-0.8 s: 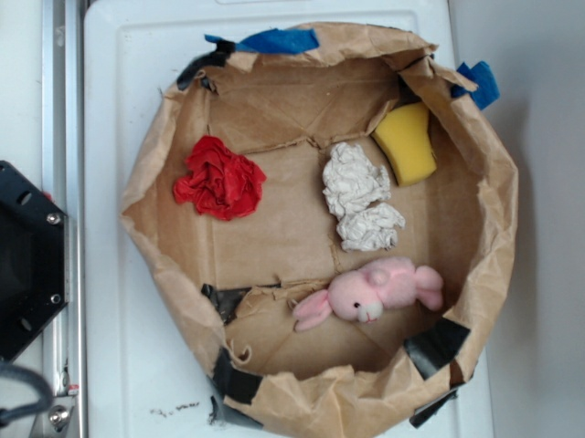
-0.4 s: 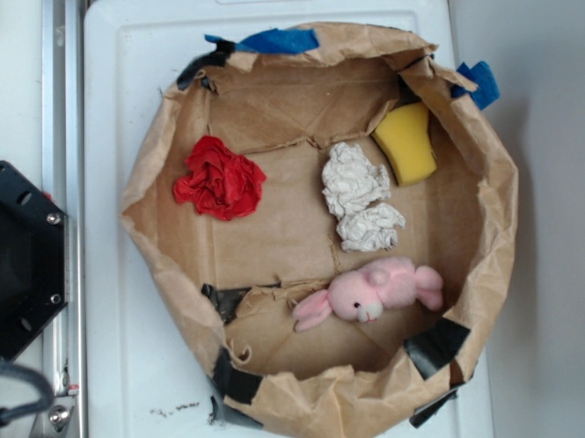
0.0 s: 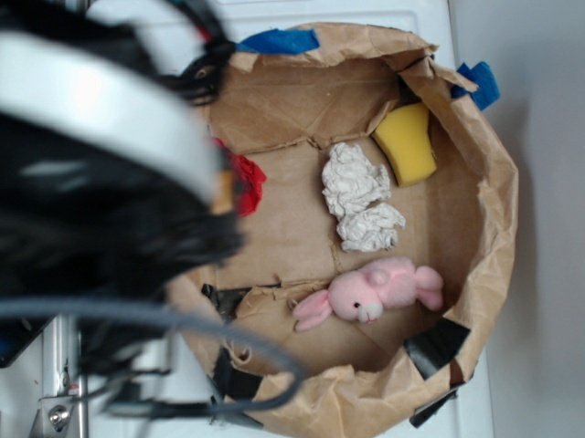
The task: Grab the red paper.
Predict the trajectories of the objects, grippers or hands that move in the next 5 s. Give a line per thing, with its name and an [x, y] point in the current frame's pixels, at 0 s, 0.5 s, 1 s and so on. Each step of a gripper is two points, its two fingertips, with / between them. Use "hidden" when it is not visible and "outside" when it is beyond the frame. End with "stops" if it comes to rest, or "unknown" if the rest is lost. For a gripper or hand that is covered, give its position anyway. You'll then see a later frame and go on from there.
crumpled red paper: [220, 180] [220, 180] [220, 180] [220, 180] [220, 180] [220, 180] [220, 180] [221, 180] [223, 179] [231, 178] [251, 185]
black robot gripper: [151, 315]/[187, 155] [298, 246]/[345, 136] [324, 228]/[374, 129] [272, 229]/[316, 136] [238, 217]/[278, 132] [220, 209]/[259, 128] [210, 215]/[249, 138] [207, 217]/[243, 145] [213, 209]/[239, 154] [222, 201]/[239, 163] [233, 207]/[252, 165]

